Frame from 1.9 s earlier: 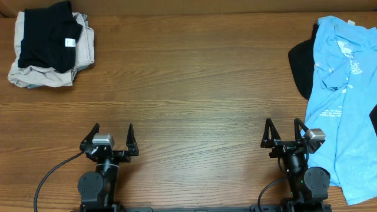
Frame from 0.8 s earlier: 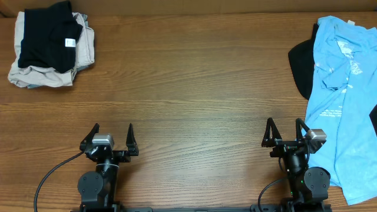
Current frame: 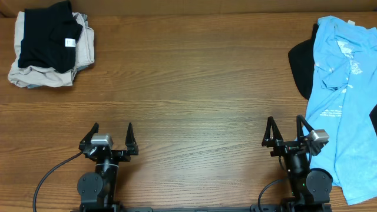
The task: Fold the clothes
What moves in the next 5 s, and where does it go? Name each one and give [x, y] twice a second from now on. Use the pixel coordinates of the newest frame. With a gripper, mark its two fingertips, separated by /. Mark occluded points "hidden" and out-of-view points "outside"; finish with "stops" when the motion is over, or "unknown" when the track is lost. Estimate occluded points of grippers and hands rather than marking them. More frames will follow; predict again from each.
light blue printed T-shirt: [346, 107] [346, 107] [346, 107] [346, 107] [346, 107] [346, 107] [346, 107] [321, 110] [256, 116] [192, 123] [192, 123]
robot's left gripper: [98, 124]/[130, 124] [94, 118]/[128, 120] [98, 95]/[131, 99] [109, 87]/[138, 88] [115, 84]/[142, 84] [115, 80]/[141, 80] [115, 79]/[141, 79] [94, 55]/[123, 54] [49, 57]/[80, 50] [46, 61]/[78, 57] [129, 40]/[155, 54]
robot's right gripper: [270, 118]/[298, 117] [279, 115]/[311, 112] [276, 81]/[310, 82] [264, 53]/[295, 55] [320, 57]/[340, 70] [325, 76]/[336, 87] [330, 83]/[330, 83] [314, 45]/[314, 45] [165, 76]/[166, 75] [149, 111]/[162, 104] [250, 66]/[266, 72]

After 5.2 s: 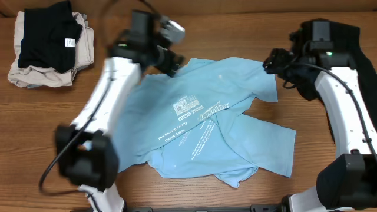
light blue printed T-shirt: [192, 123] [192, 123] [192, 123] [183, 120] [177, 117] [177, 117] [177, 117] [177, 117] [177, 117] [181, 116] [186, 114]
robot's left gripper: [164, 48]/[185, 64] [186, 60]/[203, 77] [178, 58]/[197, 73] [119, 55]/[143, 62] [91, 59]/[118, 61] [82, 39]/[113, 40] [87, 32]/[118, 32] [89, 30]/[119, 29] [89, 29]/[119, 29] [89, 29]/[119, 28] [87, 23]/[118, 22]
robot's right gripper: [265, 65]/[282, 73] [268, 67]/[285, 74] [267, 70]/[285, 77] [263, 76]/[281, 83] [261, 84]/[279, 92] [263, 102]/[282, 112] [278, 125]/[294, 141] [277, 138]/[288, 152] [283, 147]/[284, 147] [293, 97]/[293, 97] [292, 65]/[292, 65]

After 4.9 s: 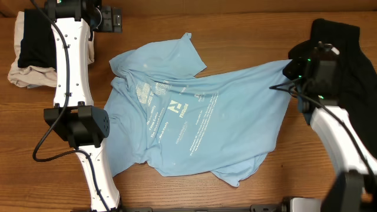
robot's left gripper: [87, 24]/[118, 23] [89, 22]/[120, 22] [150, 18]/[174, 34] [175, 50]/[193, 65] [175, 52]/[193, 66] [153, 37]/[174, 49] [110, 28]/[135, 33] [99, 13]/[128, 18] [73, 16]/[109, 18] [70, 94]/[100, 89] [86, 142]/[103, 131]
robot's right gripper: [297, 61]/[297, 61] [297, 75]/[306, 84] [282, 77]/[301, 92] [281, 87]/[301, 102] [281, 88]/[302, 103] [282, 90]/[303, 106] [284, 94]/[306, 109] [296, 80]/[320, 97] [296, 93]/[320, 110] [283, 121]/[305, 137] [265, 128]/[286, 140]

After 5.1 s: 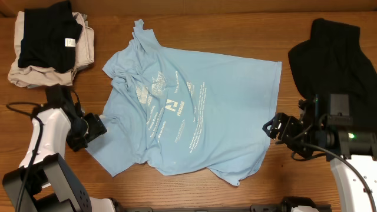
light blue printed T-shirt: [186, 110] [186, 110] [186, 110] [187, 110] [187, 110] [187, 110] [187, 109] [187, 109] [187, 106] [186, 100] [179, 79]
robot's left gripper: [87, 144]/[104, 133] [91, 156]/[103, 145] [95, 148]/[95, 148] [90, 139]/[91, 139] [91, 139]/[91, 139] [90, 138]/[90, 138] [92, 137]/[92, 137] [95, 135]/[95, 135] [95, 134]/[95, 134] [80, 116]/[80, 116] [50, 63]/[50, 63]
robot's right gripper: [264, 128]/[285, 140] [260, 127]/[281, 138] [261, 128]/[281, 139] [240, 158]/[256, 168] [234, 174]/[246, 181] [250, 184]/[250, 184] [254, 159]/[268, 168] [244, 170]/[258, 177] [253, 178]/[254, 179] [265, 153]/[266, 153] [313, 95]/[313, 95]

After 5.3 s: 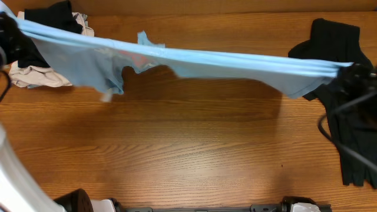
light blue printed T-shirt: [174, 64] [180, 70] [186, 77] [191, 16] [184, 18] [181, 21] [185, 27] [190, 38] [190, 39] [177, 12] [189, 32]
robot's left gripper: [7, 23]/[7, 23] outside outside outside outside outside outside outside outside outside [73, 14]/[74, 14]
robot's right gripper: [345, 71]/[345, 71] outside outside outside outside outside outside outside outside outside [301, 19]/[301, 19]

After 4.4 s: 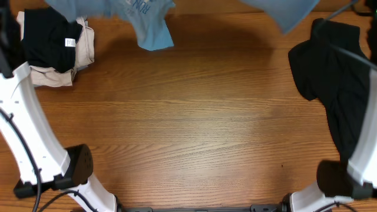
light blue printed T-shirt: [174, 9] [188, 26] [193, 55] [197, 82] [198, 95] [199, 91] stops
robot's left gripper: outside [70, 5]/[70, 5] [73, 37]/[73, 37] [84, 86]/[84, 86] [101, 108]/[102, 108] [108, 83]/[108, 83] [121, 68]/[127, 67] [103, 62]/[132, 58] [93, 102]/[124, 95] [112, 124]/[125, 121] [113, 122]/[113, 122]
robot's right gripper: outside [302, 10]/[302, 10] [311, 46]/[311, 46] [301, 94]/[302, 94] [282, 135]/[282, 135] [287, 110]/[287, 110] [281, 103]/[281, 103] [274, 102]/[294, 114] [277, 122]/[299, 136] [271, 130]/[290, 142] [271, 128]/[289, 140]

